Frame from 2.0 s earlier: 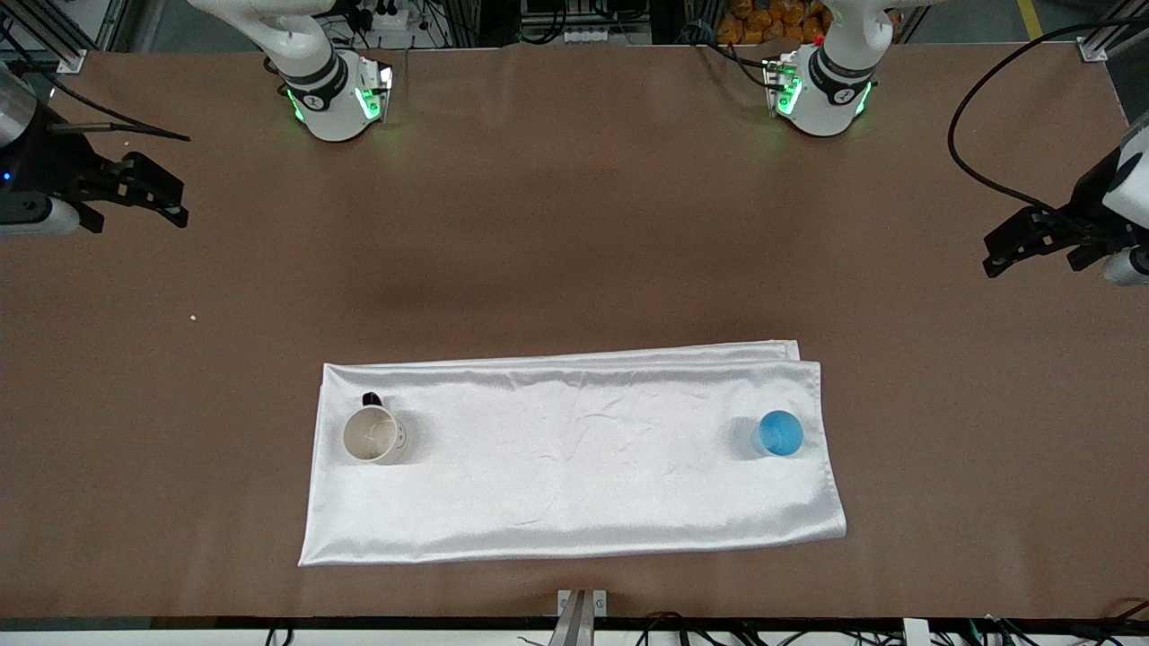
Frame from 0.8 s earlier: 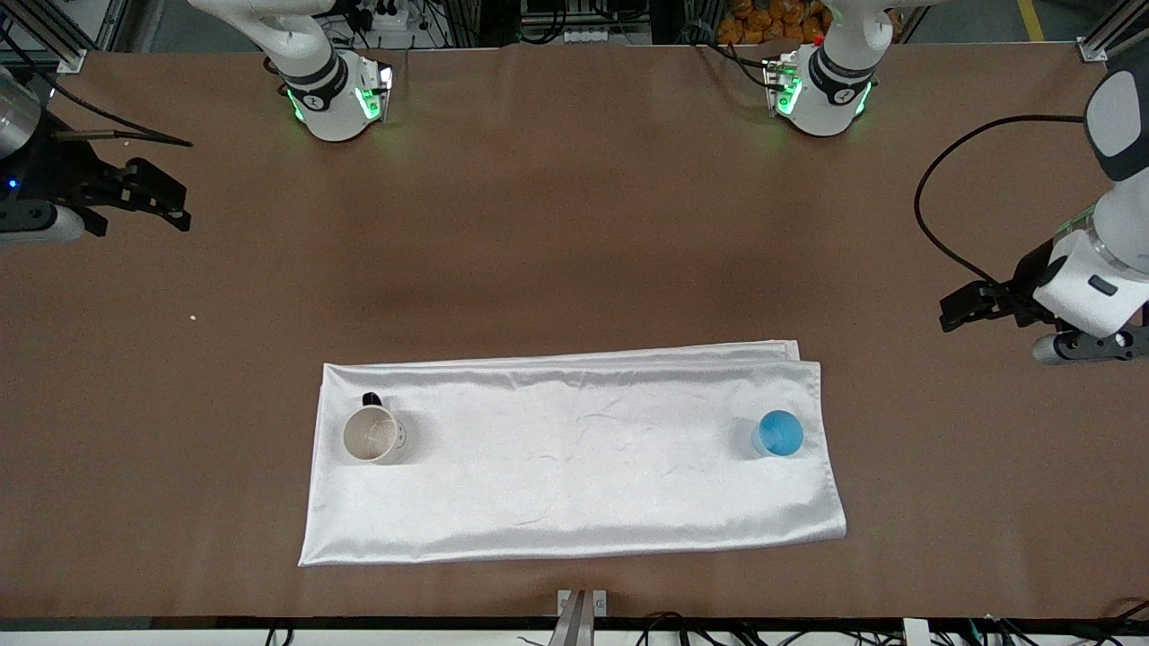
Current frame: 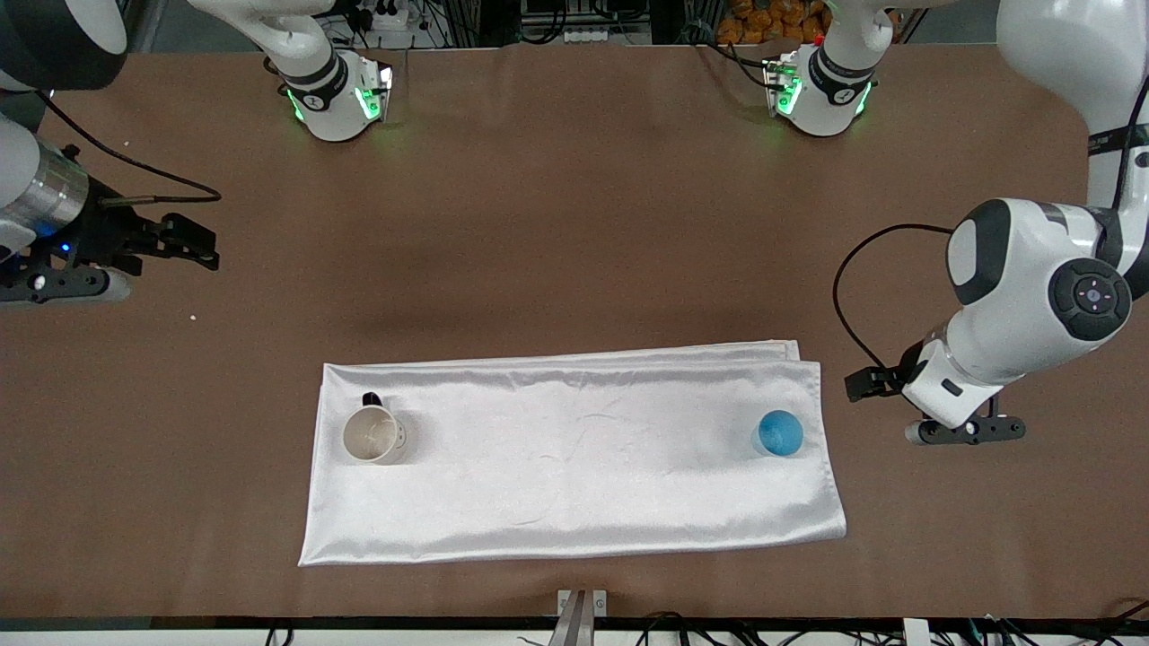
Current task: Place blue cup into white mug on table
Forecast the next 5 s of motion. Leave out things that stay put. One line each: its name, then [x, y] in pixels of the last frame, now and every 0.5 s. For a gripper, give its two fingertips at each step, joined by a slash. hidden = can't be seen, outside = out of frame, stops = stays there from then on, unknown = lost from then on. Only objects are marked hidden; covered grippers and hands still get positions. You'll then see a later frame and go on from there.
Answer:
white mug with dark handle: [373, 432] [373, 432] [373, 432] [373, 432] [372, 437] [373, 447] [388, 441] [445, 400] [498, 338] [529, 306] [527, 303]
robot's left gripper: [852, 397]/[910, 393] [822, 413]/[876, 411] [800, 426]/[851, 425] [796, 430]/[846, 429] [789, 428]/[834, 427] [788, 427]/[829, 427] [788, 427]/[826, 426] [789, 426]/[820, 426] [794, 428]/[814, 428] [800, 429]/[806, 429] [801, 431]/[803, 431]
robot's right gripper: [143, 268]/[214, 263] [241, 339]/[303, 330] [320, 366]/[372, 350] [330, 401]/[377, 379] [337, 426]/[381, 405] [359, 424]/[369, 419] [379, 413]/[388, 410] [439, 370]/[449, 368] [497, 303]/[507, 302] [533, 270]/[542, 270] [525, 274]/[534, 275]

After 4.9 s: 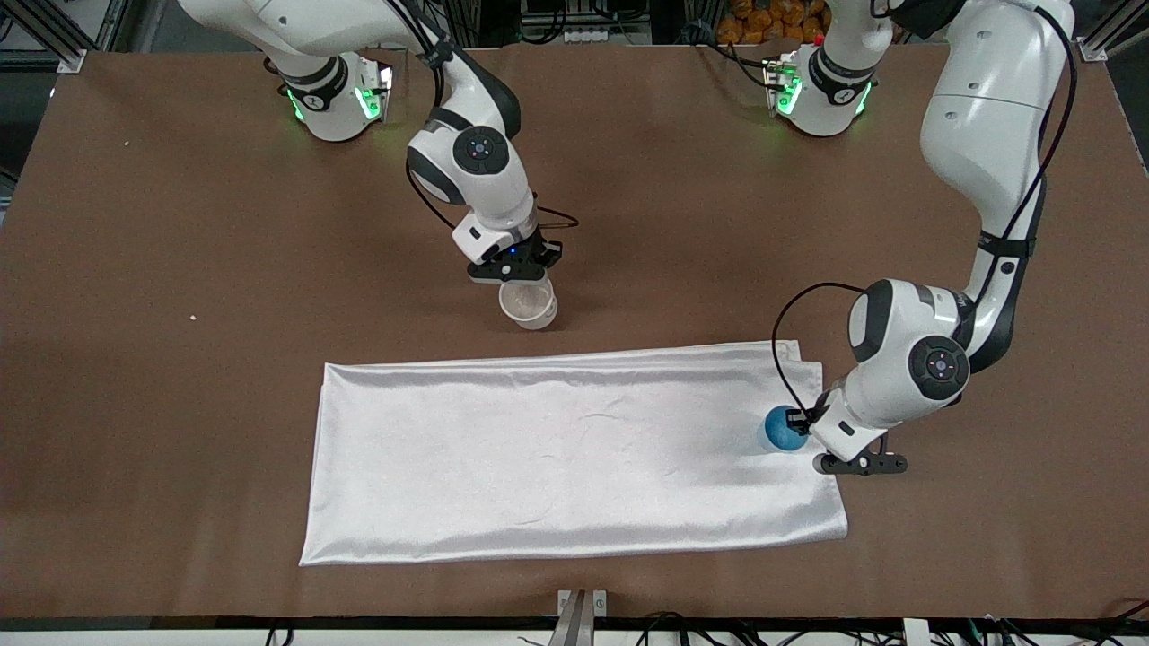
blue cup: [785, 429] [788, 431] [796, 436] [812, 443] [806, 427] [761, 411] [711, 392] [661, 356] [623, 329] [579, 301] [550, 286]
robot's left gripper: [801, 431]/[802, 431] [803, 432]/[805, 432] [811, 435]/[813, 435] [830, 445]/[832, 445] [829, 429]/[831, 429] [783, 413]/[786, 413] [729, 393]/[731, 394] [686, 361]/[688, 362] [647, 333]/[649, 333] [602, 301]/[604, 302] [573, 282]/[575, 283]
robot's right gripper: [527, 272]/[536, 272] [524, 281]/[533, 281] [518, 287]/[540, 289] [503, 281]/[549, 285] [498, 260]/[548, 265] [428, 312]/[480, 316] [305, 370]/[360, 371] [320, 359]/[373, 359] [284, 321]/[341, 318] [231, 288]/[295, 285] [184, 271]/[253, 266]

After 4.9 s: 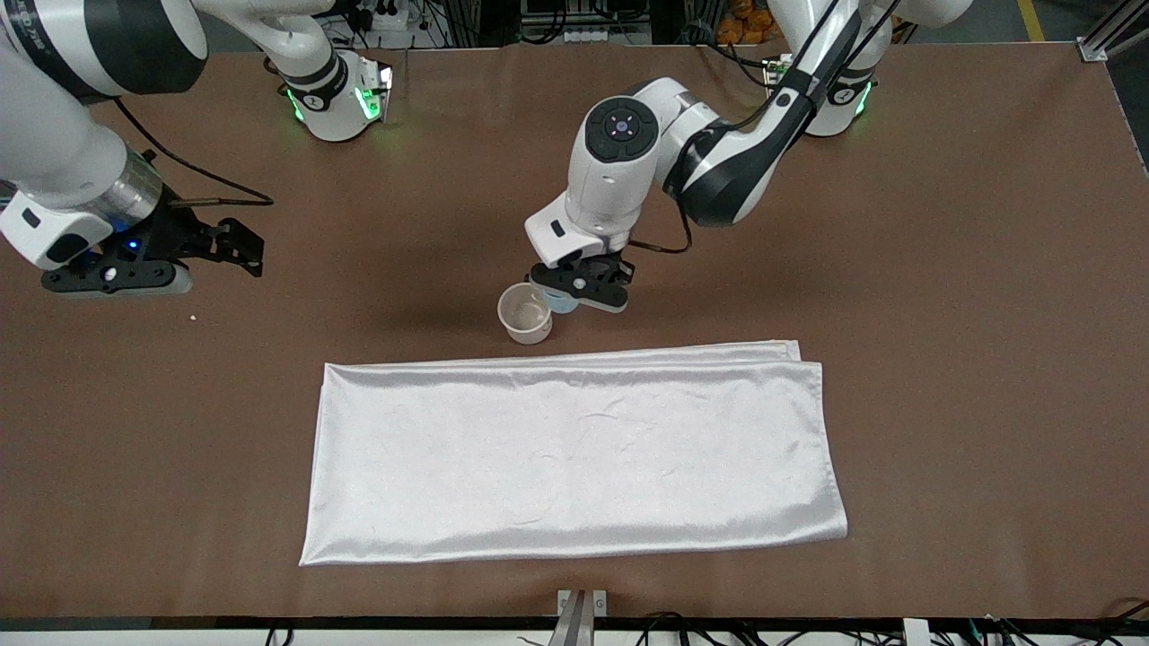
blue cup: [555, 287] [531, 280] [526, 300] [524, 307] stops
robot's left gripper: [580, 287]/[582, 287] [550, 272]/[552, 273] [540, 288]/[542, 289] [541, 295]/[543, 296] [525, 291]/[559, 302] [558, 283]/[613, 295] [656, 299]/[724, 301] [808, 314]/[884, 309] [907, 335]/[982, 324] [936, 336]/[1009, 324] [943, 331]/[1012, 318]
robot's right gripper: [188, 274]/[256, 270] [157, 261]/[231, 252] [93, 263]/[171, 251] [81, 255]/[160, 244] stops

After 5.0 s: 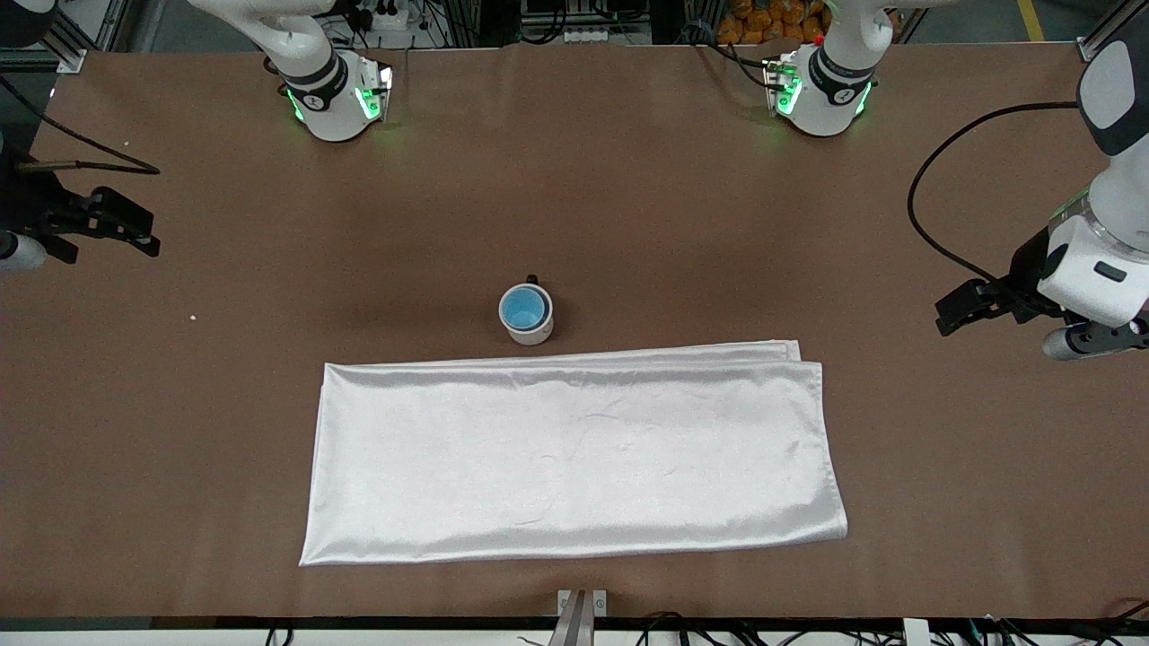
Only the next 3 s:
robot's left gripper: [943, 331]/[1012, 318] [936, 328]/[1004, 318] [937, 323]/[1006, 312] [946, 308]/[1016, 296] [948, 290]/[1020, 279] stops

